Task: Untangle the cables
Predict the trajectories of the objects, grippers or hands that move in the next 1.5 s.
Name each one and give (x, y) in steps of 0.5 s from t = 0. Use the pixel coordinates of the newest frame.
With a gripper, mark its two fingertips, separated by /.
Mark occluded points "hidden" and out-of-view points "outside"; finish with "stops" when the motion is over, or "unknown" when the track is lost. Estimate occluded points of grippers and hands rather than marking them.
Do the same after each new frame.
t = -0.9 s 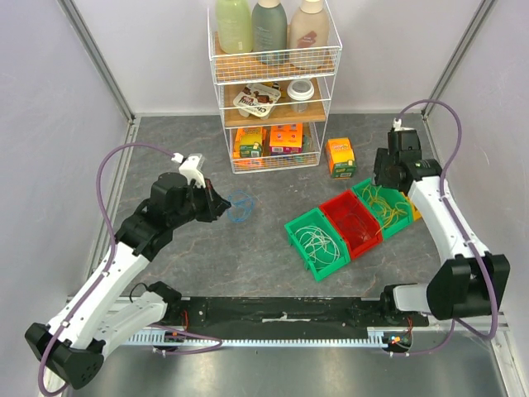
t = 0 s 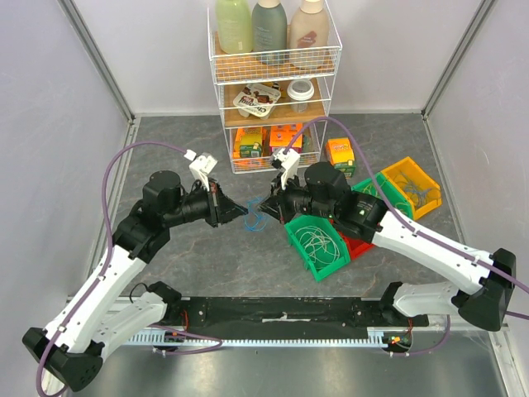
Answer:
blue cable: (255, 214) (358, 171) (403, 181) hidden
robot's left gripper: (247, 210)/(247, 210) (227, 203)/(241, 207) (223, 209)/(237, 214) (224, 208)/(238, 213)
robot's right gripper: (258, 206)/(258, 206) (359, 158)/(359, 158) (414, 179)/(414, 179) (376, 139)/(400, 144)

